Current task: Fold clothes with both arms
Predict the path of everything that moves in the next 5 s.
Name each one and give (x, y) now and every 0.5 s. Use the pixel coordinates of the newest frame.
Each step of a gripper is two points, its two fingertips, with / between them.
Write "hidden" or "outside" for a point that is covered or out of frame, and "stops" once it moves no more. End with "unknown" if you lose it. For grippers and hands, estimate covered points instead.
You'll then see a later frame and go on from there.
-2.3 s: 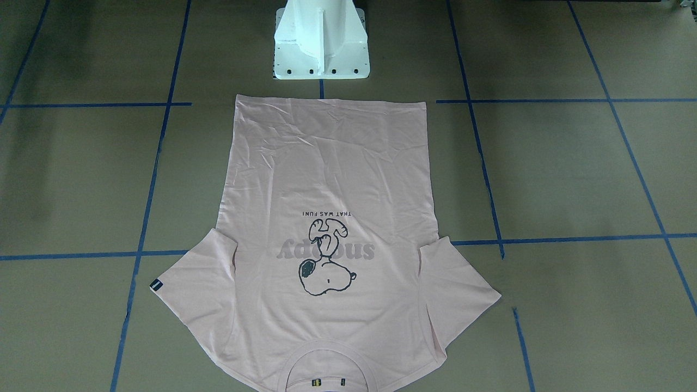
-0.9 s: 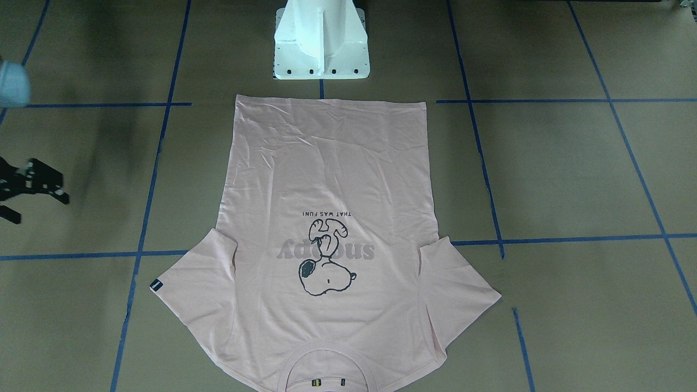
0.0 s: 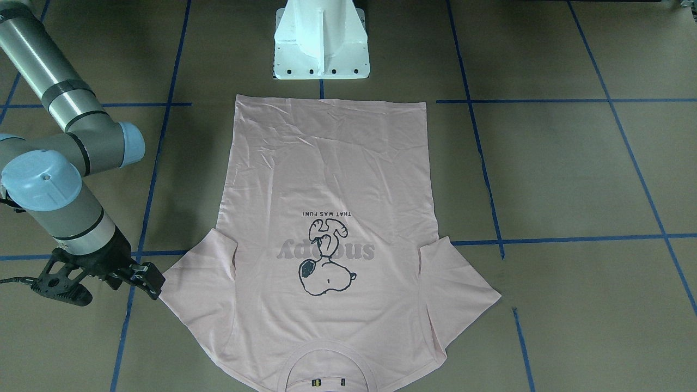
robot's left gripper: outside outside outside outside outside outside outside outside/(684, 113) (657, 176)/(619, 162) (558, 237)/(518, 231) (528, 291)/(489, 286)
robot's right gripper: (157, 295)/(120, 287) (165, 301)/(135, 291) (167, 299)/(141, 291) (168, 296)/(149, 290) (164, 293)/(163, 293) (201, 298)/(200, 298) (258, 297)/(255, 296) (298, 289)/(267, 282) (300, 260)/(259, 256) (260, 231)/(221, 229) (245, 225)/(207, 223)

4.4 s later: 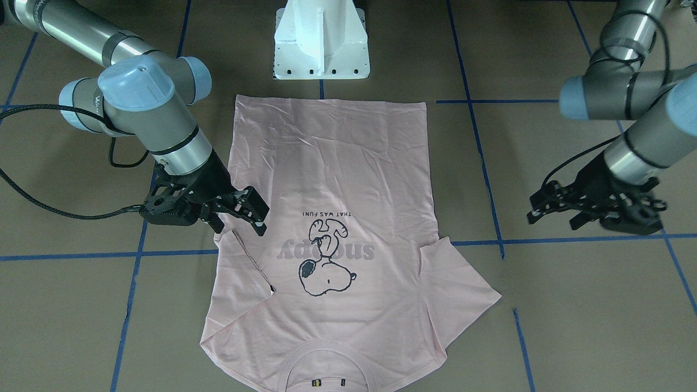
robot's left gripper: (569, 228)/(530, 222) (528, 287)/(489, 282) (522, 301)/(487, 297) (510, 300)/(484, 297) (498, 301)/(488, 299) (469, 300)/(468, 300) (401, 287)/(400, 287) (395, 302)/(393, 302) (402, 286)/(377, 284) (400, 233)/(375, 227) (403, 227)/(379, 222)
robot's right gripper: (263, 233)/(223, 231) (247, 226)/(209, 224) (222, 208)/(185, 206) (216, 205)/(180, 203) (214, 203)/(178, 201) (215, 203)/(178, 201) (223, 198)/(187, 197) (226, 192)/(190, 192) (240, 186)/(206, 184) (279, 157)/(250, 151) (274, 125)/(250, 114)

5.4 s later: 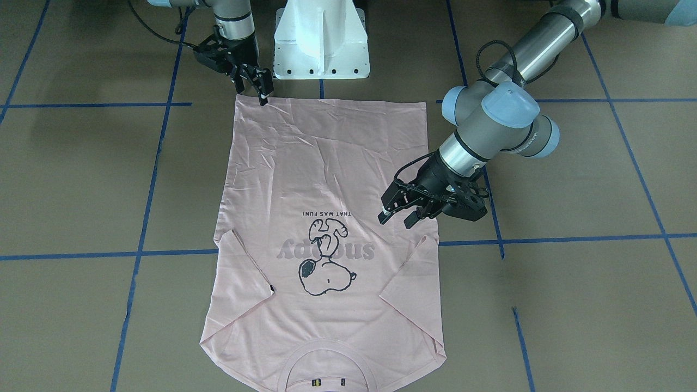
robot's left gripper: (405, 227)/(380, 222) (405, 226)/(381, 222) (405, 227)/(381, 222) (405, 227)/(381, 222) (399, 209)/(376, 206) (400, 147)/(378, 148) (425, 126)/(403, 132) (435, 119)/(414, 126) (434, 109)/(413, 117) stops
robot's right gripper: (264, 105)/(242, 94) (257, 103)/(236, 92) (254, 105)/(235, 94) (247, 104)/(239, 99) (247, 96)/(247, 96) (252, 91)/(251, 90) stops

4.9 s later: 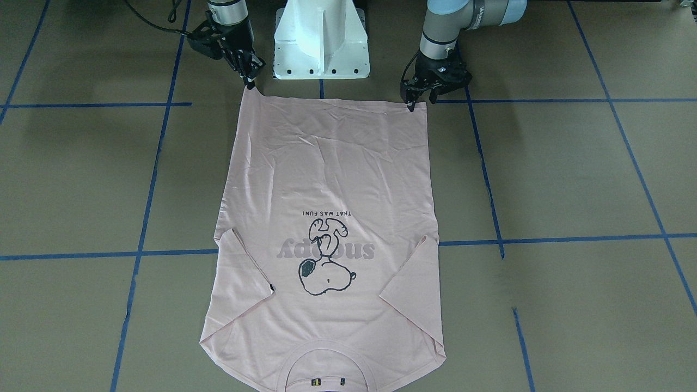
pink Snoopy T-shirt: (328, 249) (328, 248) (328, 246) (328, 241) (330, 213) (331, 219) (333, 239) (334, 253) (333, 258) (333, 264) (336, 265)
robot's left gripper: (431, 105)/(411, 112) (431, 105)/(412, 112) (423, 107)/(418, 109) (411, 89)/(410, 89) (405, 52)/(404, 52) (404, 98)/(403, 98) (441, 143)/(441, 143) (456, 164)/(455, 164) (456, 181)/(455, 181) (453, 239)/(452, 239) (454, 299)/(453, 300)
robot's right gripper: (251, 89)/(251, 88) (251, 89)/(251, 88) (251, 88)/(251, 88) (249, 83)/(248, 83) (232, 58)/(232, 58) (228, 126)/(227, 125) (183, 162)/(182, 162) (178, 220)/(178, 219) (191, 272)/(191, 272) (204, 313)/(204, 313) (211, 324)/(211, 323)

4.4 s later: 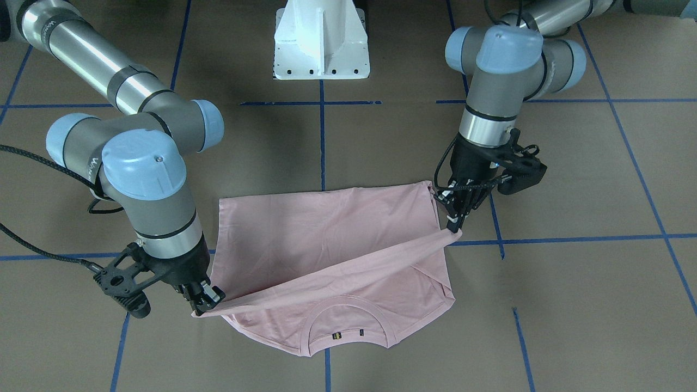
pink Snoopy T-shirt: (332, 264) (336, 265) (340, 267) (343, 268) (343, 268) (343, 268) (343, 268) (343, 268) (343, 268) (339, 259) (326, 233)
robot's left gripper: (454, 230)/(453, 231) (453, 295)/(453, 295) (462, 309)/(461, 310) (473, 308)/(472, 308) (477, 301)/(474, 303) (474, 283)/(468, 284) (467, 280)/(461, 281) (465, 279)/(459, 280) (465, 279)/(459, 280) (465, 278)/(459, 280) (461, 275)/(455, 276)
robot's right gripper: (202, 310)/(202, 310) (211, 322)/(211, 322) (219, 330)/(218, 329) (229, 333)/(223, 329) (249, 322)/(232, 312) (257, 245)/(237, 235) (250, 220)/(231, 208) (242, 220)/(224, 207) (238, 221)/(221, 209) (233, 209)/(232, 208) (228, 137)/(228, 137)

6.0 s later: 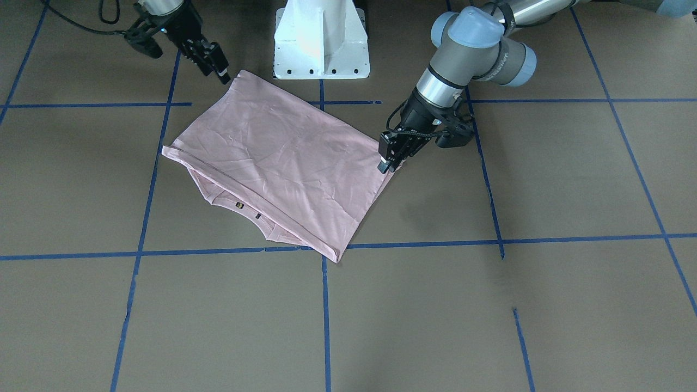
pink Snoopy T-shirt: (284, 167) (284, 167) (286, 168) (294, 172) (302, 177) (320, 197) (340, 221) (350, 229) stops
robot's left gripper: (389, 173)/(382, 174) (396, 152)/(383, 156) (401, 153)/(388, 158) (402, 158)/(393, 162) (405, 167)/(404, 167) (428, 229)/(428, 229) (436, 308)/(435, 309) (429, 289)/(417, 292) (426, 258)/(414, 259) (429, 250)/(418, 251) (428, 248)/(418, 249)
robot's right gripper: (227, 83)/(210, 76) (210, 135)/(188, 123) (209, 143)/(187, 130) (208, 151)/(186, 138) (207, 157)/(185, 143) (204, 154)/(182, 141) (226, 144)/(203, 135) (297, 133)/(270, 125) (315, 145)/(289, 135) (314, 150)/(292, 140) (309, 149)/(288, 139)

